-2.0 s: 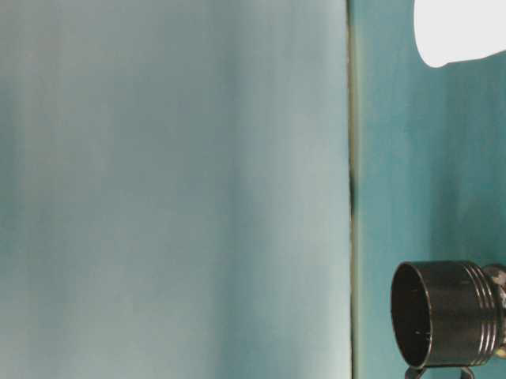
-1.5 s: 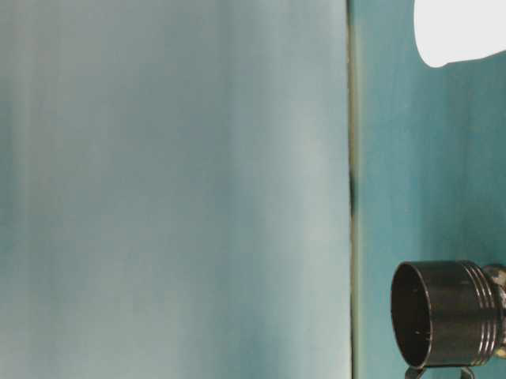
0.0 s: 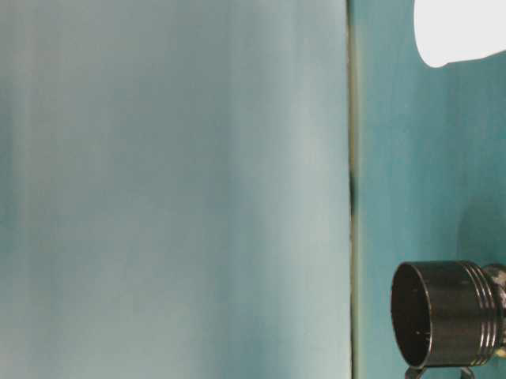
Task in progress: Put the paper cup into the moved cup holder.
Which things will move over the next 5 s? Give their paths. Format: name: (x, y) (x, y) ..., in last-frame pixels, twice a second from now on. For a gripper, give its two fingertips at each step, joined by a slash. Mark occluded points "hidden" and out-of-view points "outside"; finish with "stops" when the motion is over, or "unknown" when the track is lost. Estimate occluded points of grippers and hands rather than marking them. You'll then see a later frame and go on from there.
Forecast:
black metal cup holder: (449, 317) (449, 317) (449, 317) (449, 317) (449, 317) (449, 317) (449, 317) (450, 316) (450, 310) (426, 270) (403, 231)
right gripper: outside outside outside outside (421, 370)/(457, 377) (421, 368)/(457, 377) (422, 368)/(457, 377) (429, 371)/(456, 377) (433, 364)/(444, 369) (398, 321)/(408, 325) (363, 279)/(371, 281)

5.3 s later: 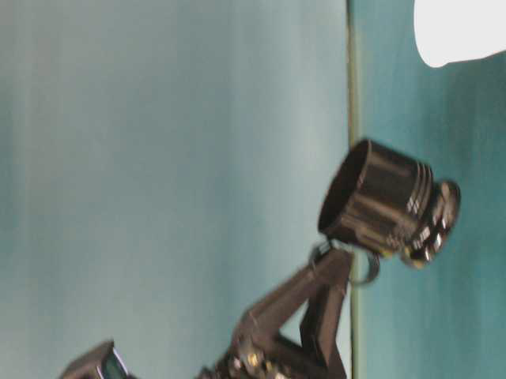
black metal cup holder: (387, 205) (420, 154) (453, 138) (463, 156) (464, 158) stops
right gripper: (340, 251)/(348, 253) (371, 196)/(379, 199) (417, 183)/(425, 185) (463, 215)/(476, 218) (460, 218)/(488, 221) (456, 221)/(498, 222) (441, 224)/(493, 228) (421, 236)/(470, 244) (417, 249)/(464, 260) (419, 254)/(466, 267) (417, 255)/(464, 268)

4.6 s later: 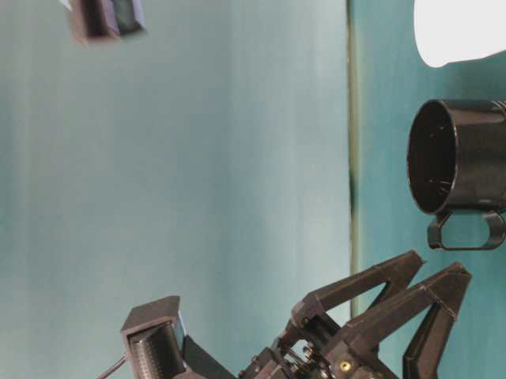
white paper cup: (465, 16) (465, 16) (465, 16) (392, 57) (317, 98) (299, 134) (377, 162) (409, 159) (418, 162) (421, 157) (422, 155)
left gripper: outside outside (468, 2)/(462, 0) (385, 43)/(380, 40) (300, 86)/(296, 82) (272, 122)/(269, 117) (341, 148)/(337, 144) (383, 146)/(379, 142) (395, 151)/(391, 146) (403, 164)/(386, 138) (408, 166)/(387, 132)
right gripper: (418, 256)/(466, 268) (416, 255)/(463, 268) (416, 255)/(463, 268) (417, 258)/(463, 270) (419, 261)/(462, 272) (420, 264)/(463, 274) (422, 265)/(465, 277) stops

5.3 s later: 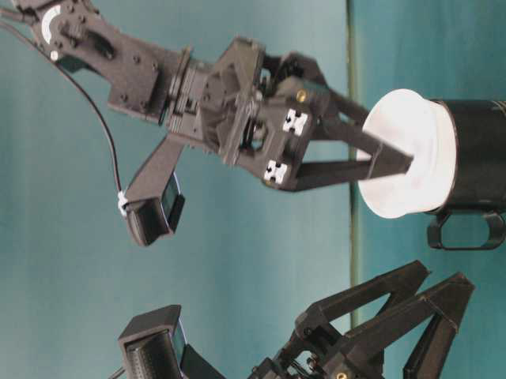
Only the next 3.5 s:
left gripper: (411, 163)/(389, 130) (375, 137)/(367, 118) (326, 117)/(325, 103) (274, 89)/(279, 82) (266, 91)/(272, 84) (265, 92)/(271, 84) (266, 91)/(273, 83) (267, 90)/(274, 82)
right gripper: (425, 265)/(468, 279) (421, 265)/(465, 278) (418, 266)/(461, 279) (415, 267)/(457, 280) (414, 267)/(456, 280) (412, 267)/(454, 280) (412, 267)/(453, 280) (416, 271)/(458, 284)

